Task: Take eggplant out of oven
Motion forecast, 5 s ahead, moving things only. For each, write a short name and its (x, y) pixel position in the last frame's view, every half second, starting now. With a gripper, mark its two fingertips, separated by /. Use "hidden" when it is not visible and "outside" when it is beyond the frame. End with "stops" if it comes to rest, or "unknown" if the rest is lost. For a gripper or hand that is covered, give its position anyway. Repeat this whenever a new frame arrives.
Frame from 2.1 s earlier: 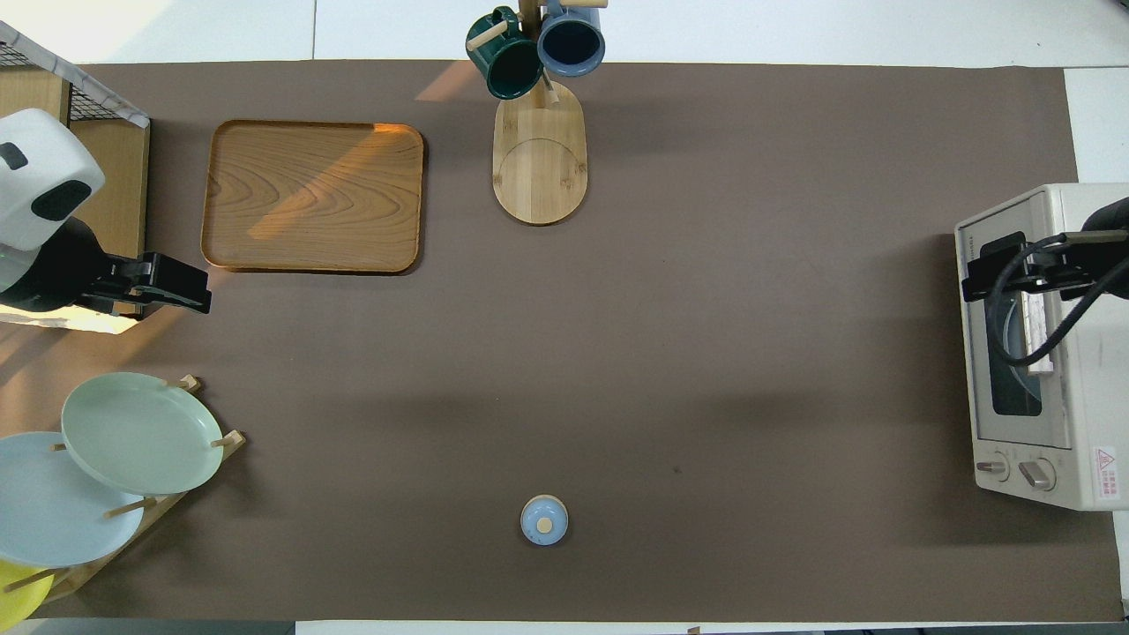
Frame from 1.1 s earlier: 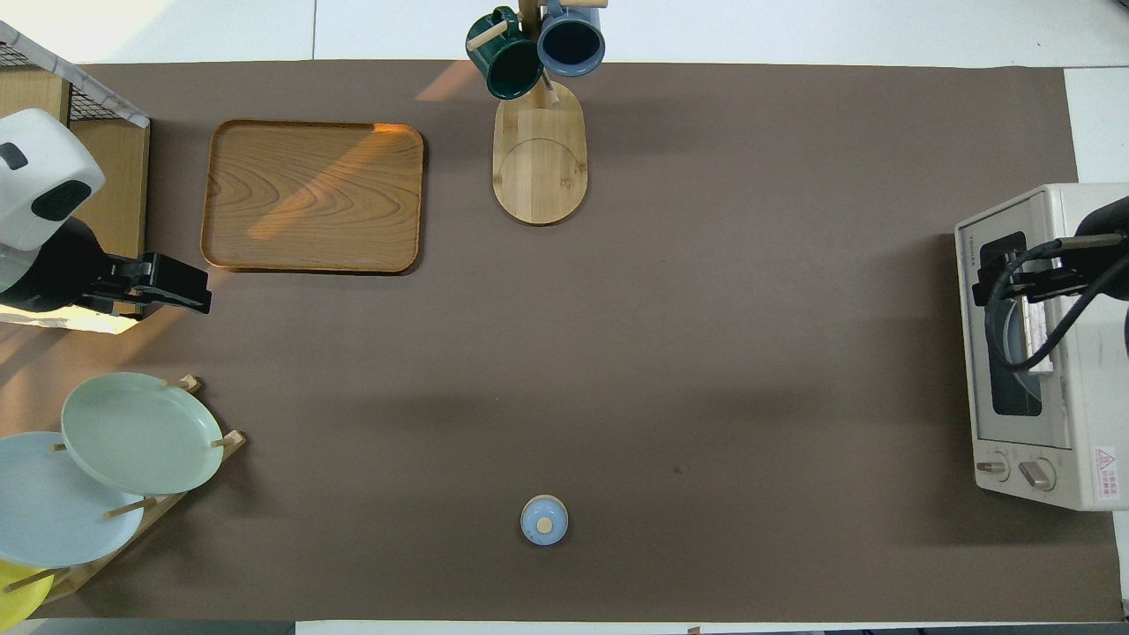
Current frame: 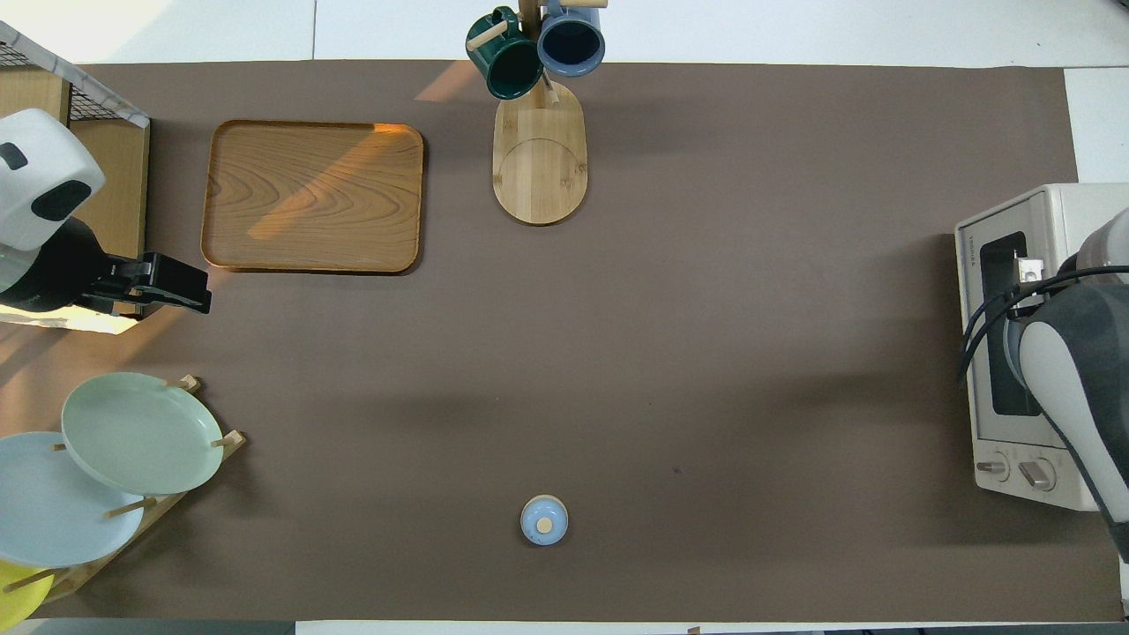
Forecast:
toaster oven door: (1013, 323) (997, 323) (944, 326) (921, 331) stops
light blue plate: (1021, 346) hidden hidden hidden (1021, 346) (1021, 346) hidden hidden hidden (735, 315) (574, 351)
purple eggplant: hidden hidden hidden hidden hidden hidden hidden hidden hidden (752, 312) (589, 344)
robot's left gripper: (199, 299)/(107, 300) (199, 299)/(107, 300) (199, 299)/(107, 300) (199, 299)/(107, 300) (200, 300)/(108, 300) (200, 300)/(108, 300) (200, 300)/(108, 300) (200, 299)/(108, 300) (201, 299)/(109, 299) (204, 282)/(112, 282) (204, 269)/(112, 269)
robot's right gripper: (1041, 319)/(1040, 319) (1016, 319)/(1016, 319) (890, 306)/(889, 306) (853, 309)/(852, 310) (831, 303)/(830, 303) (877, 292)/(845, 295) (949, 321)/(905, 324) (945, 342)/(924, 345) (861, 333)/(859, 333) (652, 332)/(650, 333) (512, 359)/(510, 359)

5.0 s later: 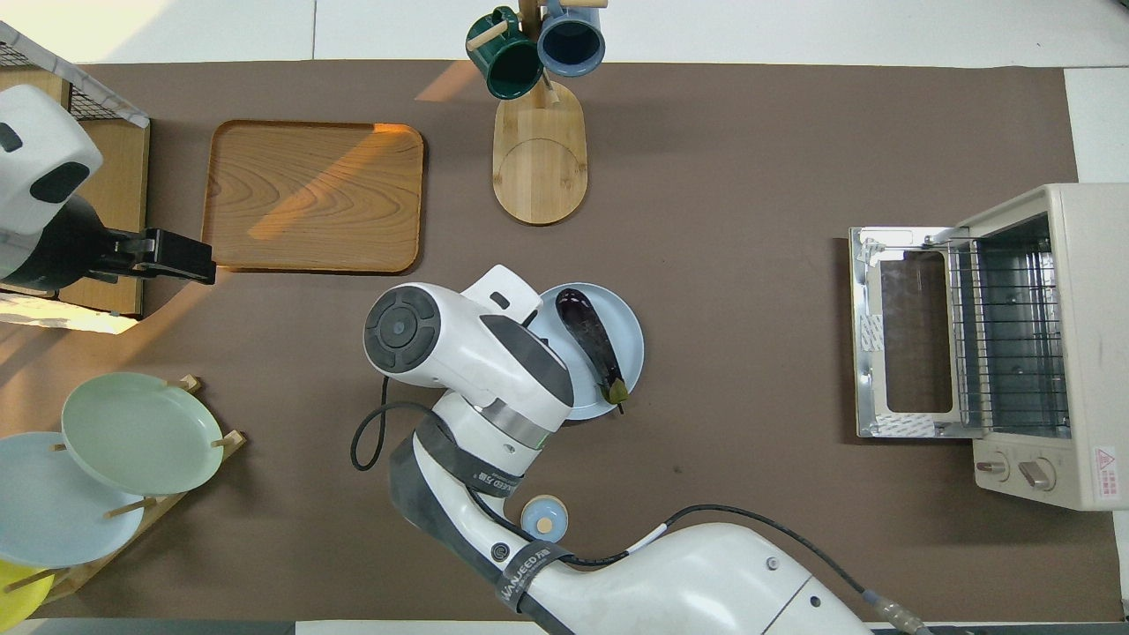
toaster oven door: (914, 332) (914, 332) (914, 332) (914, 332) (914, 332) (914, 332) (935, 329) (983, 325) (1013, 323) stops
light blue plate: (577, 351) (545, 355) stops
purple eggplant: (593, 344) (558, 344) hidden (550, 353) (550, 353) (550, 353) (546, 354) (513, 331) (430, 276) (330, 224) (323, 214)
robot's left gripper: (204, 270)/(112, 270) (209, 267)/(118, 268) (224, 263)/(136, 263) (382, 259)/(303, 260) (545, 288)/(477, 291) (572, 327)/(510, 330) (575, 334)/(521, 337) (546, 321)/(522, 323) (407, 228)/(381, 230) (330, 204)/(307, 207) (340, 198)/(317, 201)
robot's right gripper: (518, 357)/(516, 357) (484, 348)/(468, 346) (572, 296)/(569, 296) (760, 285)/(759, 285) (825, 320)/(825, 320) (845, 332)/(844, 332) (863, 328)/(862, 329) (996, 319)/(995, 319) (1034, 324)/(1020, 325) (1081, 287)/(1008, 288) (1061, 275)/(967, 282)

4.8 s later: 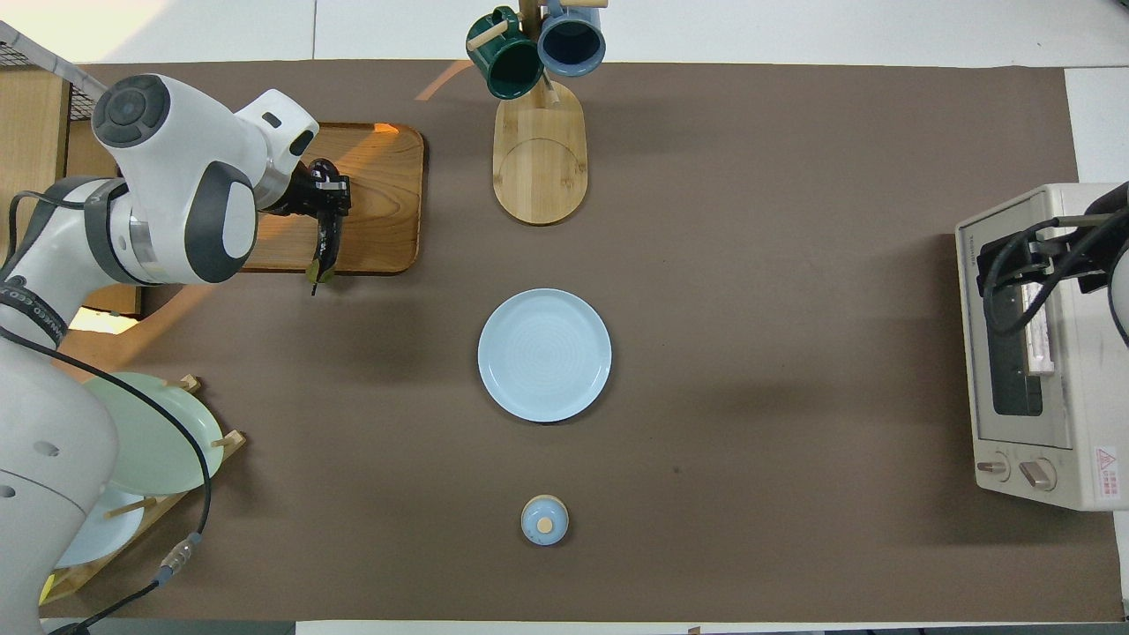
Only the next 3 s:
purple eggplant: (326, 220) (320, 207) stops
robot's left gripper: (340, 205)/(317, 208) (331, 188)/(308, 191) (329, 178)/(302, 182) (314, 157)/(252, 168) (235, 193)/(154, 205) (206, 278)/(119, 291) (202, 298)/(114, 310)
robot's right gripper: (1082, 282)/(986, 286) (1046, 273)/(951, 283) (1051, 289)/(956, 297) (1064, 285)/(968, 293) (1066, 276)/(969, 284) (1080, 278)/(984, 282) (1060, 274)/(966, 278)

